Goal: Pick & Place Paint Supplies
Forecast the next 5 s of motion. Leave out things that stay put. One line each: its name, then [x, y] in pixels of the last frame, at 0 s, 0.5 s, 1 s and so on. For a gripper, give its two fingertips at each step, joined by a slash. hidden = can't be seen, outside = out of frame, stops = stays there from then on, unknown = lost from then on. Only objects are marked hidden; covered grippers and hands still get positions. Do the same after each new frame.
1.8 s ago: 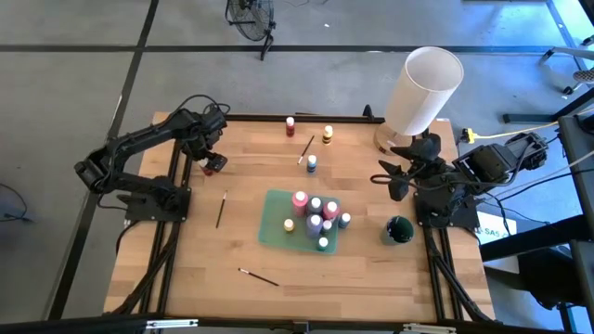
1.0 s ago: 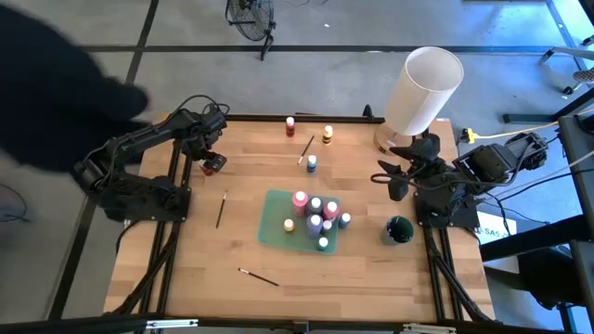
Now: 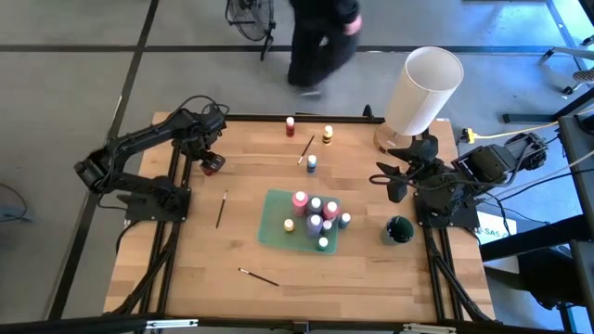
dark red paint bottle with white cap: [205, 168] [205, 168] [205, 168] [202, 170] [205, 158] [224, 155] [251, 164] [273, 172] [275, 174] [276, 184] [273, 199]
robot's left gripper: [198, 161]/[207, 166] [199, 161]/[208, 166] [201, 162]/[207, 166] [200, 163]/[205, 167] [194, 154]/[199, 158] [221, 138]/[225, 143] [262, 154]/[263, 160] [269, 161]/[268, 168] [272, 168]/[271, 175] [272, 176]/[271, 183] [271, 192]/[270, 199]
robot's right gripper: [377, 163]/[388, 151] [377, 164]/[388, 151] [377, 164]/[388, 151] [377, 164]/[388, 151] [377, 162]/[388, 149] [377, 158]/[388, 146] [375, 157]/[387, 145] [365, 166]/[376, 154] [344, 189]/[351, 174] [334, 222]/[333, 205] [340, 255]/[330, 232]

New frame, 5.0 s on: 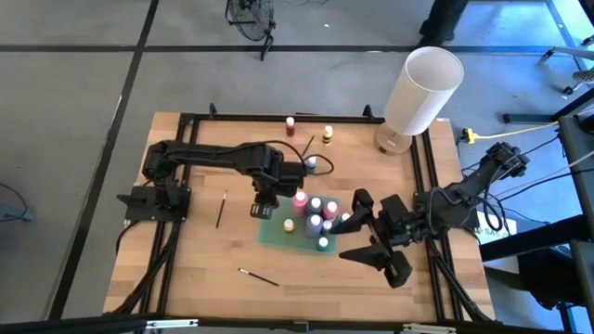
robot's left gripper: [271, 192]/[270, 199] [274, 192]/[272, 200] [273, 190]/[273, 197] [275, 190]/[275, 197] [275, 193]/[276, 200] [276, 193]/[276, 200] [275, 194]/[275, 201] [276, 193]/[277, 203] [271, 187]/[271, 198] [258, 184]/[259, 195] [256, 180]/[256, 192]
robot's right gripper: [340, 255]/[330, 232] [340, 258]/[331, 235] [339, 259]/[330, 236] [340, 263]/[331, 240] [340, 263]/[330, 241] [339, 264]/[330, 241] [339, 264]/[330, 241] [340, 266]/[330, 243] [341, 269]/[332, 246] [343, 273]/[333, 250] [333, 254]/[329, 235]

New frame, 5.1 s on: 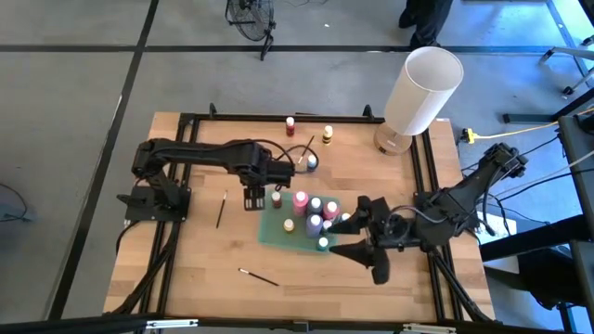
robot's left gripper: [255, 176]/[256, 189] [251, 174]/[252, 187] [244, 171]/[246, 184] [235, 155]/[240, 168] [232, 147]/[239, 157] [229, 139]/[238, 149] [219, 120]/[228, 130] [214, 118]/[223, 126] [214, 121]/[224, 128] [215, 124]/[225, 131] [197, 147]/[208, 152]
robot's right gripper: [330, 249]/[328, 231] [303, 251]/[303, 233] [308, 252]/[305, 233] [324, 244]/[321, 225] [339, 231]/[336, 213] [352, 224]/[346, 207] [346, 198]/[342, 182] [343, 177]/[338, 162] [343, 170]/[338, 155] [340, 167]/[336, 153] [334, 159]/[331, 144]

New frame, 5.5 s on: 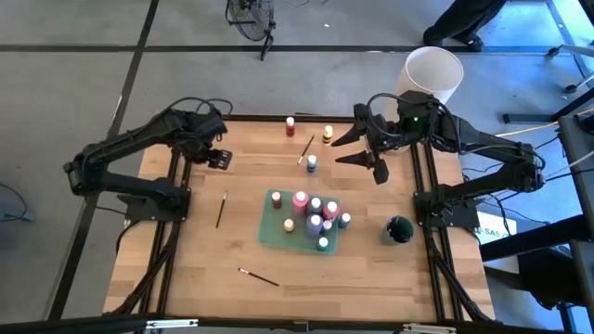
robot's left gripper: [206, 162]/[217, 165] [218, 178]/[228, 180] [214, 187]/[225, 189] [219, 192]/[229, 196] [222, 195]/[232, 198] [222, 192]/[232, 196] [223, 192]/[232, 197] [222, 192]/[232, 196] [224, 192]/[231, 195] [226, 192]/[230, 193] [228, 191]/[228, 191]
robot's right gripper: [335, 160]/[331, 145] [336, 164]/[332, 149] [337, 165]/[332, 151] [338, 167]/[333, 154] [339, 170]/[334, 157] [340, 172]/[335, 158] [341, 173]/[335, 160] [342, 174]/[335, 161] [341, 172]/[335, 159] stops

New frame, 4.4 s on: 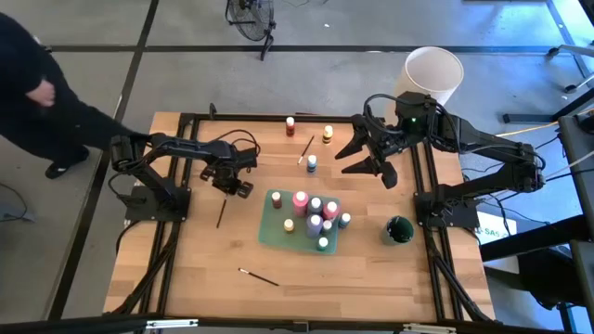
thin dark paintbrush: [223, 211] [219, 208] [218, 208] [217, 205] [246, 169] [276, 133] [310, 114] [319, 114] [326, 115] stops
robot's left gripper: [226, 192]/[230, 194] [228, 191]/[228, 191] [228, 192]/[228, 192] [229, 187]/[229, 187] [236, 154]/[236, 155] [260, 96]/[260, 96] [310, 107]/[310, 107] [322, 105]/[322, 105] stops
robot's right gripper: [341, 171]/[335, 158] [340, 168]/[334, 155] [342, 170]/[336, 158] [344, 169]/[337, 156] [347, 169]/[339, 156] [345, 145]/[340, 130] [338, 109]/[341, 95] [325, 124]/[326, 108] [322, 119]/[326, 99] stops

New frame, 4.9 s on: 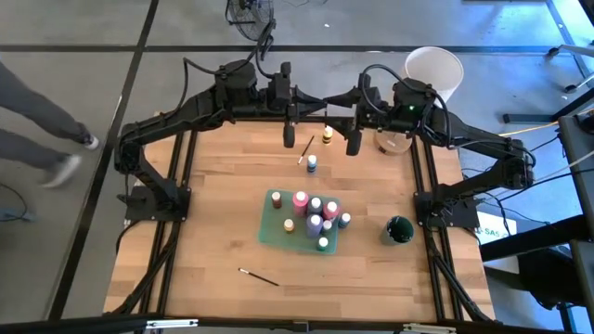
thin dark paintbrush: [326, 116] [326, 116] [326, 117] [329, 117] [345, 115] [385, 126] [441, 147] [454, 172] [445, 200] [436, 214] [427, 224]
robot's left gripper: [327, 104]/[327, 104] [327, 104]/[327, 104] [326, 105]/[326, 105] [325, 104]/[325, 104] [324, 97]/[326, 108] [308, 83]/[312, 96] [298, 103]/[302, 115] [301, 124]/[305, 136] [303, 129]/[306, 140] stops
robot's right gripper: [319, 117]/[323, 100] [318, 117]/[322, 101] [318, 113]/[320, 105] [319, 111]/[320, 110] [328, 108]/[328, 107] [390, 108]/[390, 107] [447, 128]/[447, 127] [455, 162]/[454, 161] [454, 187]/[453, 186] [442, 204]/[442, 203] [429, 214]/[428, 212]

